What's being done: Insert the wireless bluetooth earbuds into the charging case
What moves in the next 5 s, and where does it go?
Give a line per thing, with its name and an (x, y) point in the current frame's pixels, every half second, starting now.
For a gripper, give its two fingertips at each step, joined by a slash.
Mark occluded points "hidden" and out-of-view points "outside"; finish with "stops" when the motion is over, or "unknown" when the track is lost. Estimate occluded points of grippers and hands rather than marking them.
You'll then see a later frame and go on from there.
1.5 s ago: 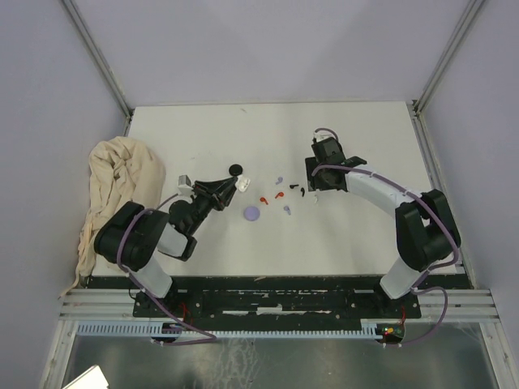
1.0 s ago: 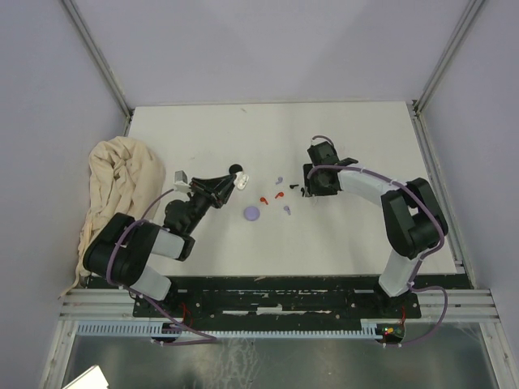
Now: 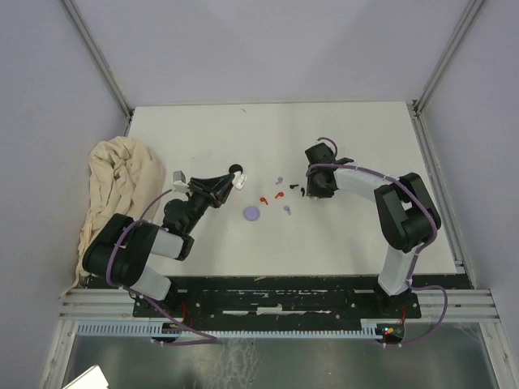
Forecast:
robot's right gripper: (311, 195)/(320, 196) (312, 195)/(319, 196) (314, 195)/(317, 195) (315, 194)/(317, 195) (317, 180)/(319, 181) (319, 180)/(321, 180) (319, 179)/(321, 179) (318, 175)/(320, 175) (303, 169)/(305, 169) (289, 165)/(291, 164) (284, 165)/(286, 164)

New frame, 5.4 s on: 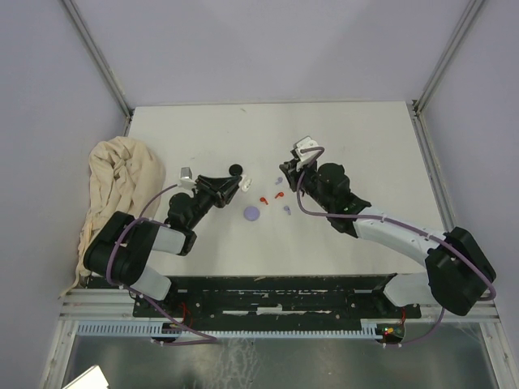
robot's right gripper: (281, 165)/(283, 164) (268, 168)/(269, 167) (261, 168)/(262, 167) (251, 174)/(253, 172) (245, 179)/(246, 177) (246, 177)/(248, 176) (247, 178)/(248, 177) (246, 181)/(247, 179) (247, 181)/(248, 179) (245, 184)/(250, 179) (248, 180)/(264, 167)

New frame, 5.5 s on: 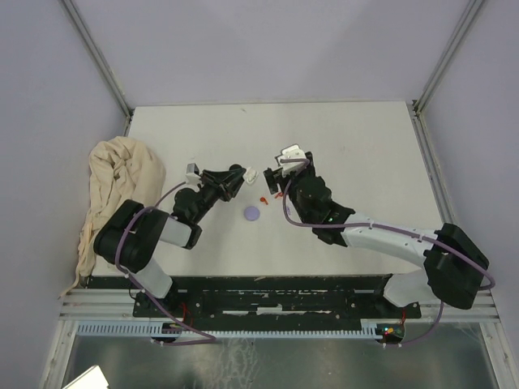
white charging case: (250, 175) (253, 175) (253, 177) (254, 177) (255, 177) (255, 177) (255, 173) (263, 161) (270, 157) (270, 161) hidden
robot's left gripper: (246, 173)/(245, 169) (248, 172)/(247, 168) (248, 175)/(247, 171) (250, 175)/(250, 170) (251, 175)/(250, 171) (249, 177)/(248, 173) (244, 180)/(245, 176) (258, 157)/(261, 155) (265, 154)/(268, 151) (262, 158)/(270, 151) (240, 149)/(250, 140)
robot's right gripper: (269, 167)/(294, 156) (268, 194)/(292, 180) (254, 195)/(278, 181) (249, 189)/(273, 176) (253, 183)/(279, 172) (262, 182)/(288, 173) (297, 166)/(326, 163) (299, 180)/(327, 175) (299, 179)/(327, 174) (298, 181)/(325, 175) (283, 181)/(308, 174)

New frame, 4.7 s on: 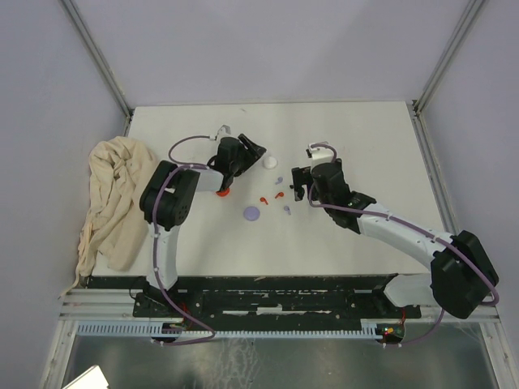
robot's left gripper: (254, 158)/(264, 149) (225, 150)/(235, 141) (201, 173)/(212, 163) (194, 187)/(204, 176) (182, 190)/(192, 178) (178, 193)/(188, 181) (173, 195)/(182, 182) (178, 194)/(187, 182) (180, 193)/(189, 181) stops
robot's right gripper: (297, 184)/(324, 177) (261, 180)/(284, 171) (236, 194)/(257, 182) (223, 192)/(243, 180) (218, 195)/(236, 183) (208, 204)/(226, 192) (215, 209)/(232, 196) (223, 204)/(238, 188) (224, 203)/(237, 185) (229, 199)/(239, 181) (221, 203)/(228, 184)

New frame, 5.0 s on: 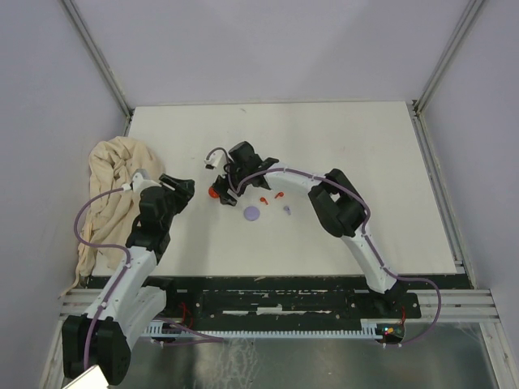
red charging case: (215, 191) (218, 193) (218, 194) (217, 195) (217, 196) (218, 197) (219, 196) (226, 184) (240, 192) stops
robot's left gripper: (181, 193)/(191, 181) (181, 192)/(190, 181) (180, 191)/(189, 180) (180, 191)/(189, 180) (178, 191)/(187, 180) (177, 192)/(186, 180) (181, 190)/(190, 179) (195, 183)/(204, 175) (210, 183)/(217, 177) (221, 189)/(226, 185) (232, 196)/(237, 192)
robot's right gripper: (222, 203)/(230, 184) (214, 206)/(221, 187) (212, 208)/(218, 191) (213, 205)/(220, 187) (214, 202)/(220, 185) (212, 199)/(217, 188) (222, 206)/(227, 194) (225, 192)/(231, 178) (238, 200)/(245, 186) (241, 201)/(248, 187) (242, 201)/(250, 188)

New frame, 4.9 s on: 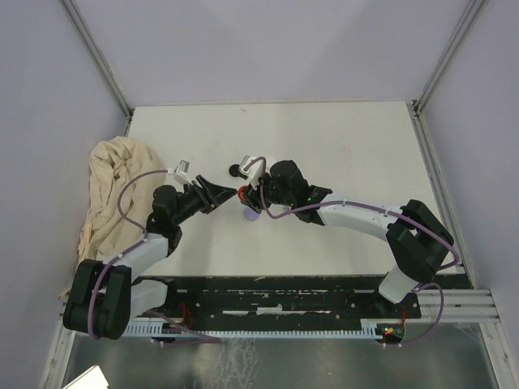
red charging case: (243, 193) (244, 193) (245, 193) (245, 193) (245, 192) (245, 190) (248, 187) (248, 185) (242, 180) (232, 177) (225, 179)
robot's left gripper: (230, 195)/(236, 191) (238, 195)/(242, 192) (240, 195)/(243, 193) (240, 193)/(243, 191) (241, 193)/(243, 192) (240, 192)/(243, 190) (242, 187)/(244, 185) (243, 184)/(245, 182) (240, 180)/(241, 178) (228, 175)/(229, 173) (219, 178)/(219, 176)
robot's right gripper: (242, 201)/(249, 187) (242, 201)/(250, 188) (242, 201)/(250, 188) (242, 201)/(249, 188) (242, 201)/(249, 188) (244, 196)/(260, 174) (256, 180)/(278, 165) (255, 188)/(276, 174) (259, 187)/(281, 175) (264, 195)/(278, 185) (259, 198)/(270, 190)

